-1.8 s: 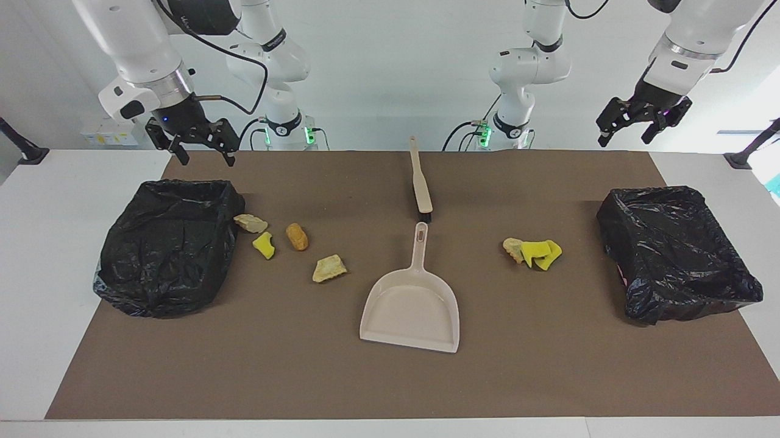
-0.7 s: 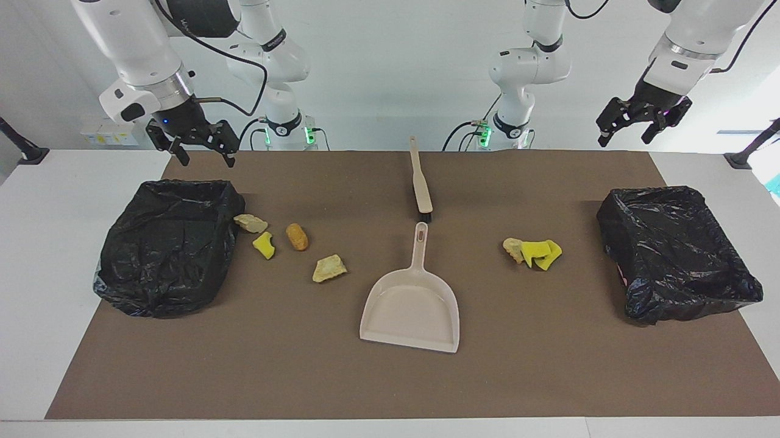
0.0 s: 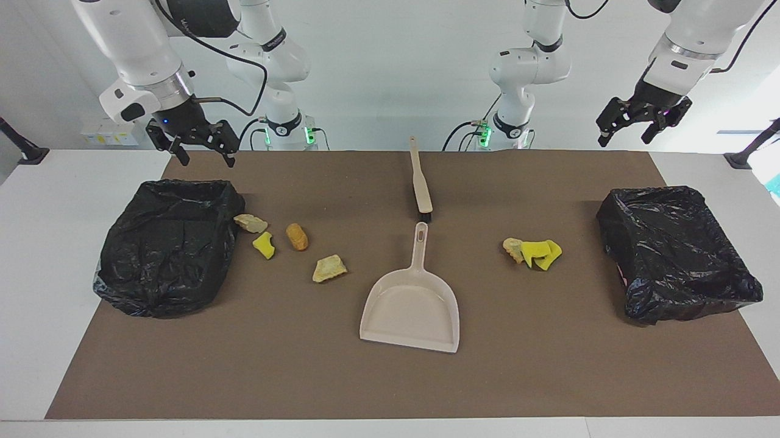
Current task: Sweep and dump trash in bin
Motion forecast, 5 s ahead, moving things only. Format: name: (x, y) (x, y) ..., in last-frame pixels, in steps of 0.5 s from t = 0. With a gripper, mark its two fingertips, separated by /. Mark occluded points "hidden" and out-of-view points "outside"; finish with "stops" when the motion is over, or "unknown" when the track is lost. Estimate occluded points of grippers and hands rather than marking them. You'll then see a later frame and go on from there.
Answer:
beige hand brush with black bristles: (420, 186) (420, 186) (420, 186) (420, 186) (420, 186) (420, 186) (420, 186) (420, 186) (427, 193) (461, 195) (528, 208)
robot's left gripper: (604, 144)/(645, 140) (601, 144)/(642, 141) (570, 152)/(609, 148) (523, 172)/(559, 169) (462, 170)/(497, 169) (405, 159)/(434, 158) (397, 156)/(425, 156) (402, 160)/(425, 160) (413, 165)/(421, 166) (451, 163)/(460, 164) (516, 171)/(525, 171)
robot's right gripper: (188, 163)/(230, 164) (189, 163)/(231, 164) (199, 168)/(240, 168) (225, 193)/(266, 193) (274, 232)/(312, 235) (309, 283)/(343, 289) (340, 309)/(374, 315) (339, 304)/(373, 310) (374, 287)/(408, 294) (392, 256)/(425, 262) (392, 233)/(424, 237)

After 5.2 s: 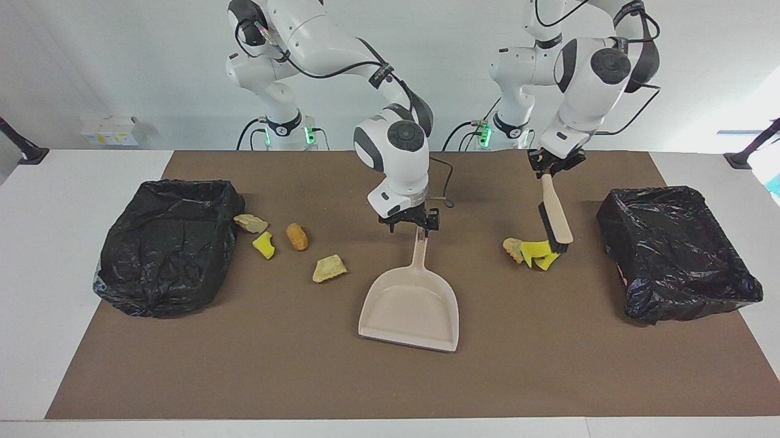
beige dustpan: (409, 304) (409, 305) (410, 304) (400, 303) (391, 285) (405, 261) (404, 233) (393, 227) (398, 227) (406, 234) (410, 242)
beige hand brush with black bristles: (553, 214) (589, 243) (581, 250) (548, 239) (535, 232) (579, 226) (559, 225) (535, 229) (489, 224) (444, 209) (446, 210)
tan crumpled scrap: (513, 249) (513, 249) (513, 249) (504, 250) (494, 249) (493, 245) (494, 245) (494, 245) (450, 238) (405, 226) (397, 234)
large yellow sponge piece: (535, 251) (535, 251) (535, 251) (526, 251) (515, 253) (517, 251) (518, 251) (517, 249) (471, 242) (424, 227) (412, 232)
yellow sponge piece: (548, 255) (548, 255) (548, 255) (529, 246) (517, 241) (521, 242) (522, 242) (520, 243) (472, 235) (427, 224) (421, 230)
robot's left gripper: (539, 177)/(549, 177) (586, 213)/(596, 212) (567, 222)/(576, 221) (537, 208)/(546, 208) (521, 198)/(530, 198) (561, 195)/(569, 193) (542, 196)/(550, 194) (518, 201)/(527, 200) (479, 195)/(488, 195) (437, 179)/(445, 181) (434, 180)/(442, 181)
robot's right gripper: (393, 231)/(425, 235) (402, 238)/(435, 240) (410, 243)/(425, 244) (407, 243)/(418, 244) (368, 224)/(379, 223) (358, 214)/(367, 208) (348, 218)/(351, 208) (339, 224)/(339, 214) (343, 230)/(343, 221) (350, 239)/(350, 230) (351, 246)/(351, 237)

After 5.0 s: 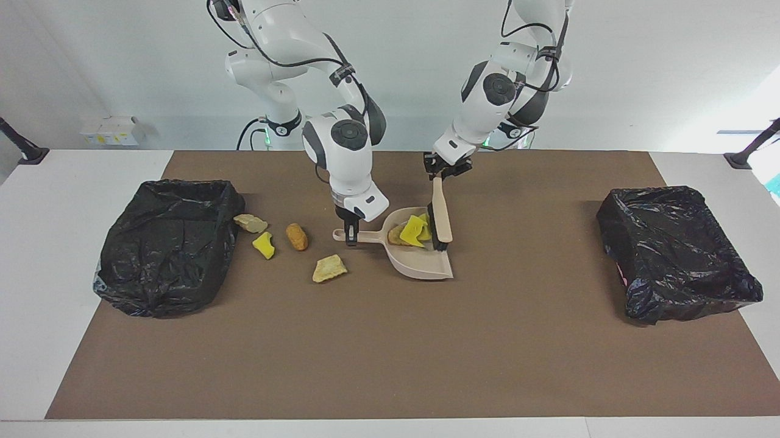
beige dustpan: (411, 241) (401, 248) (368, 231) (314, 208) (227, 188) (156, 189) (120, 207) (121, 219) (114, 205) (132, 196) (172, 199)
beige hand brush with black bristles: (440, 209) (503, 218) (505, 217) (446, 207) (410, 197) stops
tan crumpled scrap: (397, 234) (389, 241) (357, 220) (301, 201) (215, 184) (145, 186) (119, 193) (162, 211) (186, 204) (187, 203) hidden
large yellow sponge piece: (412, 231) (410, 236) (378, 219) (319, 199) (228, 182) (160, 183) (133, 201) (162, 228) (167, 232) (156, 239) (154, 241)
yellow sponge piece: (422, 229) (418, 240) (388, 223) (331, 199) (245, 179) (179, 184) (150, 205) (177, 226) (195, 216) (197, 213) hidden
robot's left gripper: (431, 179)/(439, 180) (487, 183)/(496, 183) (490, 182)/(499, 181) (431, 177)/(439, 176) (399, 170)/(407, 169) (400, 173)/(408, 172) (400, 178)/(422, 176) (435, 200)/(463, 193) (494, 200)/(523, 195) (545, 197)/(577, 194) (570, 175)/(604, 173)
robot's right gripper: (352, 245)/(352, 236) (339, 249)/(340, 240) (303, 232)/(305, 221) (241, 218)/(242, 206) (158, 205)/(158, 194) (73, 190)/(76, 179) (29, 187)/(36, 176) (35, 189)/(44, 178) (26, 176)/(33, 164) (35, 169)/(40, 157) (85, 179)/(91, 168)

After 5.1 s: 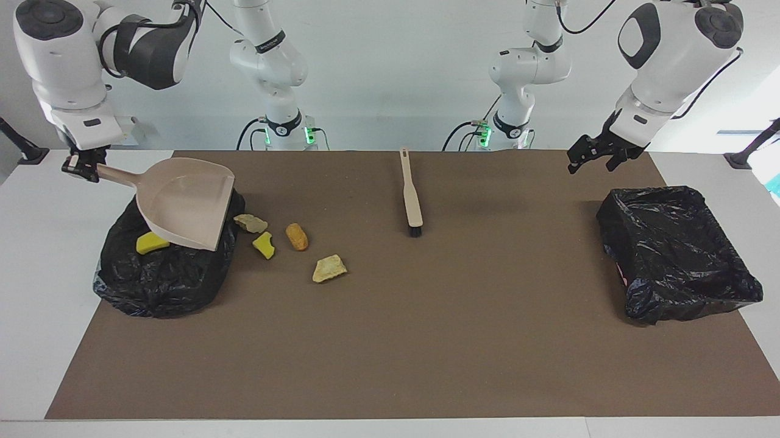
beige dustpan: (180, 200) (221, 227) (273, 250) (324, 267) (372, 288) (407, 309) (409, 316) stops
robot's left gripper: (573, 171)/(609, 168) (587, 155)/(625, 151) (588, 154)/(626, 151) (589, 155)/(627, 151) (590, 155)/(627, 151) (590, 155)/(627, 151) (590, 155)/(627, 151) (590, 154)/(628, 151) (587, 156)/(624, 152) (532, 195)/(571, 192) (455, 227)/(492, 225)
robot's right gripper: (94, 179)/(100, 168) (145, 188)/(156, 178) (224, 198)/(236, 192) (294, 208)/(307, 204) (353, 223)/(365, 222) (399, 249)/(411, 249) (395, 251)/(419, 250) (386, 213)/(422, 210) (391, 178)/(424, 178) (396, 163)/(426, 160) (395, 166)/(418, 163)

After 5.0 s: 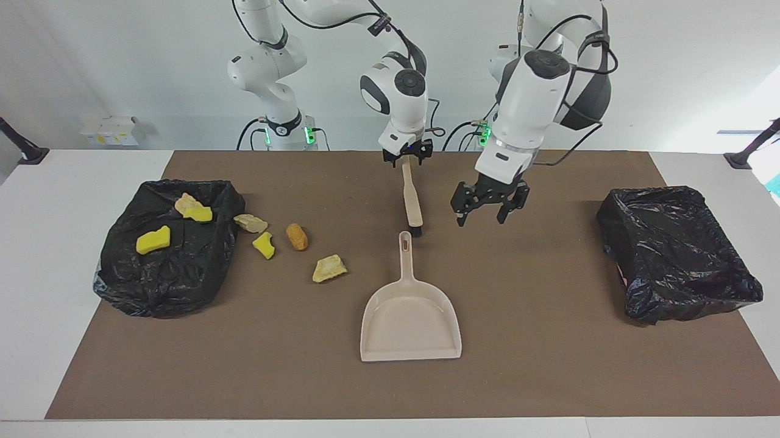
beige dustpan: (409, 316) (409, 316) (409, 316) (409, 316) (418, 319) (448, 308) (476, 270) (469, 234) (456, 227) (441, 227) (434, 227)
beige hand brush with black bristles: (412, 200) (412, 200) (408, 197) (387, 193) (344, 195) (286, 207) (252, 208) (249, 213) (274, 230) (328, 231) (324, 228)
tan crumpled scrap: (251, 223) (251, 223) (251, 223) (251, 223) (251, 223) (251, 223) (251, 223) (252, 226) (265, 238) (331, 247) (345, 248)
small yellow sponge piece: (263, 245) (263, 245) (263, 245) (263, 245) (263, 245) (263, 245) (263, 245) (263, 245) (285, 253) (347, 265) (359, 266)
orange-brown nugget: (296, 236) (296, 236) (296, 236) (296, 236) (296, 236) (296, 236) (296, 236) (296, 236) (298, 236) (337, 229) (347, 223)
pale yellow chunk: (329, 269) (329, 269) (329, 269) (329, 269) (329, 269) (329, 269) (329, 269) (329, 269) (329, 269) (352, 285) (356, 285)
robot's left gripper: (463, 224)/(499, 221) (411, 248)/(445, 248) (388, 254)/(420, 255) (391, 259)/(418, 260) (403, 261)/(414, 262) (442, 248)/(454, 249) (497, 213)/(509, 217) (502, 183)/(511, 190) (497, 182)/(506, 189) (485, 196)/(491, 204) (476, 198)/(482, 206)
robot's right gripper: (395, 166)/(419, 163) (396, 166)/(416, 164) (400, 166)/(411, 165) (386, 162)/(394, 162) (351, 153)/(360, 155) (301, 168)/(310, 172) (264, 170)/(272, 175) (267, 176)/(275, 180) (283, 192)/(291, 195) (328, 196)/(336, 196) (320, 183)/(330, 182)

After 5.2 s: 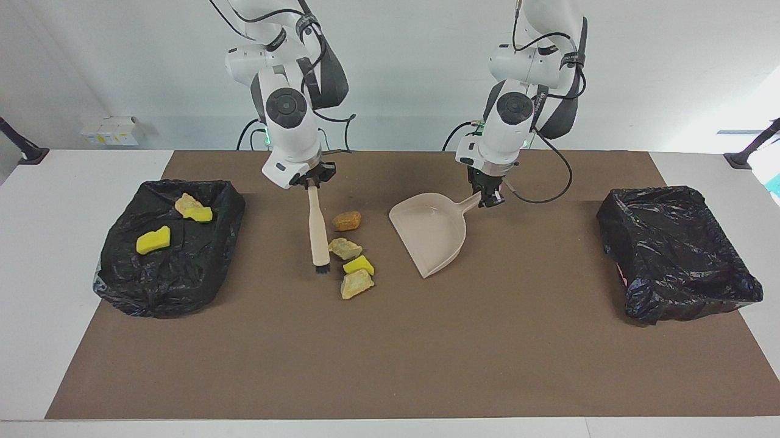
beige hand brush with black bristles: (318, 227) (313, 243) (327, 254) (354, 248) (393, 229) (395, 217) (350, 208) (310, 213) (323, 218) (371, 224) (402, 226)
tan crumpled scrap: (345, 248) (345, 248) (346, 248) (359, 241) (379, 230) (379, 231) (380, 229) (380, 229) (380, 229) (394, 235) (422, 237)
small yellow sponge piece: (358, 265) (358, 265) (360, 263) (379, 248) (411, 222) (420, 210) (415, 205) (414, 203) (414, 203) (414, 203) (424, 203)
orange-brown nugget: (347, 221) (347, 223) (347, 223) (347, 223) (347, 223) (347, 223) (347, 223) (347, 223) (347, 223) (387, 218) (413, 218)
pale yellow chunk: (356, 283) (356, 283) (359, 282) (384, 266) (421, 237) (428, 225) (422, 222) (420, 221) (419, 220) (419, 220) (433, 217)
robot's right gripper: (308, 187)/(317, 186) (301, 205)/(310, 204) (306, 221)/(315, 218) (329, 216)/(337, 213) (369, 195)/(377, 191) (379, 181)/(387, 177) (341, 164)/(351, 163) (309, 171)/(317, 172) (324, 180)/(332, 180) (363, 187)/(371, 186) (394, 190)/(402, 189)

